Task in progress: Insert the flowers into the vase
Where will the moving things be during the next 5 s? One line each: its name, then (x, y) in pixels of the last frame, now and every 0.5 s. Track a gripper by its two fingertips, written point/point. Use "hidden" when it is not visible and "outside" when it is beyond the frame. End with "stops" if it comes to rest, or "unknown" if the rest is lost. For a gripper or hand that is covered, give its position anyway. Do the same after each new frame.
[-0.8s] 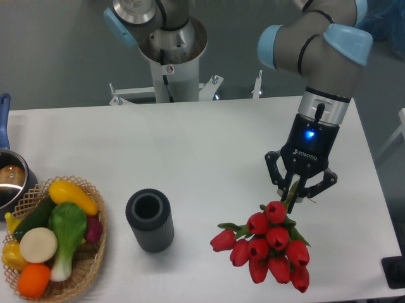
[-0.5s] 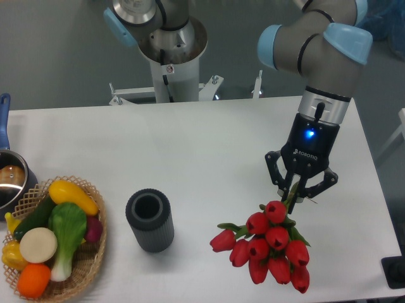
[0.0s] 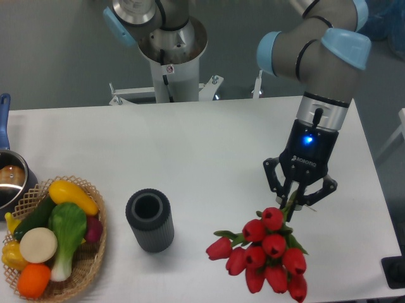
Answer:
red tulip bouquet: (266, 249) (212, 237) (159, 220) (121, 183) (116, 156) (117, 160) (118, 163) (120, 168) (121, 174) (125, 184) (128, 191)
gripper: (290, 219)/(281, 215) (251, 227)/(242, 222) (199, 220)/(191, 213) (151, 200)/(145, 192) (136, 179)/(130, 170) (133, 184)/(127, 175) (137, 189)/(131, 180) (136, 191)/(131, 182) (136, 195)/(131, 186) (138, 203)/(133, 194) (143, 210)/(137, 201)

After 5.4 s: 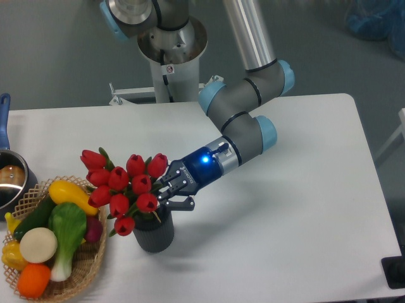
red tulip bouquet: (127, 192) (120, 198) (116, 202) (119, 204) (125, 204) (135, 194) (140, 187) stops
gripper: (142, 209)/(137, 200) (141, 207)/(135, 198) (140, 209)/(135, 199) (143, 211)/(135, 199) (145, 212)/(136, 196) (173, 215)/(150, 183) (199, 200)/(171, 171) (244, 189)/(212, 167) (337, 159)/(298, 148) (391, 97)/(351, 94) outside/(368, 16)

